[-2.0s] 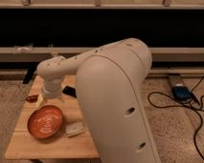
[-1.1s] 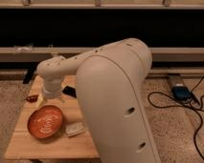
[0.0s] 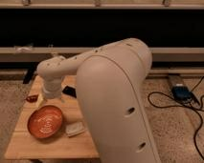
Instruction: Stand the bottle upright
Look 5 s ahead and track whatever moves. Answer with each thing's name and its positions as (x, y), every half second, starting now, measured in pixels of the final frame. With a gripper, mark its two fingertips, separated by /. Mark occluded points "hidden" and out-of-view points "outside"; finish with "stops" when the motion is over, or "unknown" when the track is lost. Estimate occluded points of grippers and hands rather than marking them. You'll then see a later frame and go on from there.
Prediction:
robot's right gripper: (38, 109)/(62, 102) (41, 109)/(64, 101) (56, 103)/(74, 93) (63, 102)/(77, 89) (67, 103)/(80, 90) (72, 108)/(84, 94) (73, 108)/(85, 94) (76, 108)/(87, 94) (78, 109)/(89, 94) (78, 107)/(88, 93) (80, 104)/(83, 98)

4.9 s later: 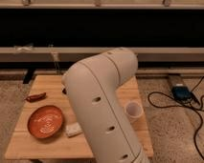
clear plastic bottle with white cap: hidden hidden hidden hidden (92, 94) (88, 93) (88, 93) (87, 92) (86, 90) (84, 83) (84, 79)
robot's right gripper: (79, 104)/(84, 97) (81, 103)/(83, 99) (82, 98)/(84, 94) (80, 93)/(83, 89) (77, 86)/(80, 82) (72, 82)/(76, 78) (72, 82)/(76, 78) (72, 82)/(75, 79) (71, 79)/(74, 75) (71, 73)/(73, 69) (75, 70)/(77, 66)

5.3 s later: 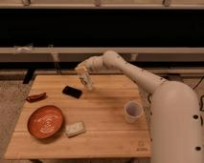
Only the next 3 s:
clear plastic bottle with white cap: (85, 78) (87, 80) (88, 81) (89, 82) (92, 82) stops
robot's right gripper: (76, 69)/(79, 66) (79, 69)/(81, 66) (79, 72)/(85, 65) (79, 76)/(89, 64) (81, 77)/(91, 66) (83, 78)/(94, 66) (85, 77)/(96, 65)

